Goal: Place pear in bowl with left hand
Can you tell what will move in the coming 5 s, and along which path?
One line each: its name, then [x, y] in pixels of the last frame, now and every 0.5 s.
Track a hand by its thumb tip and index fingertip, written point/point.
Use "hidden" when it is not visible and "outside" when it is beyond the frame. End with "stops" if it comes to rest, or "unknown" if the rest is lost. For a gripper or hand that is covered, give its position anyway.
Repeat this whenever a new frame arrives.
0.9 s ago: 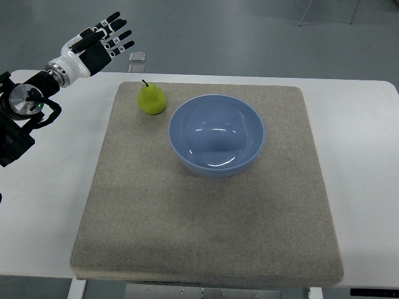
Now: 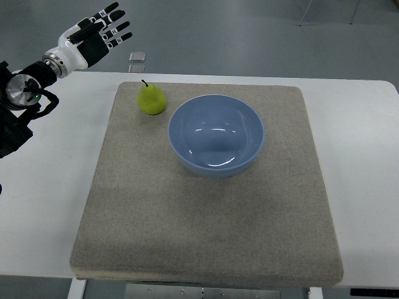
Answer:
green pear: [152, 99] [152, 99] [152, 99] [152, 100] [151, 101] [151, 93] [162, 68] [200, 99] [216, 138] [210, 147] [202, 144]
black and white robot hand: [101, 25]/[117, 4] [131, 64]/[143, 31] [147, 96]/[160, 57] [146, 114]/[164, 77] [151, 120]/[166, 86] [154, 109]/[165, 87] [163, 87]/[178, 62] [193, 116]/[219, 89] [196, 135]/[234, 98] [184, 78]/[207, 39] [125, 26]/[140, 0]

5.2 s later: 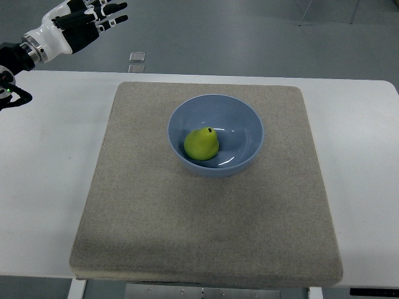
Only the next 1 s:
black and white robot hand: [94, 17]/[111, 0] [101, 39]/[126, 22] [104, 49]/[130, 31]

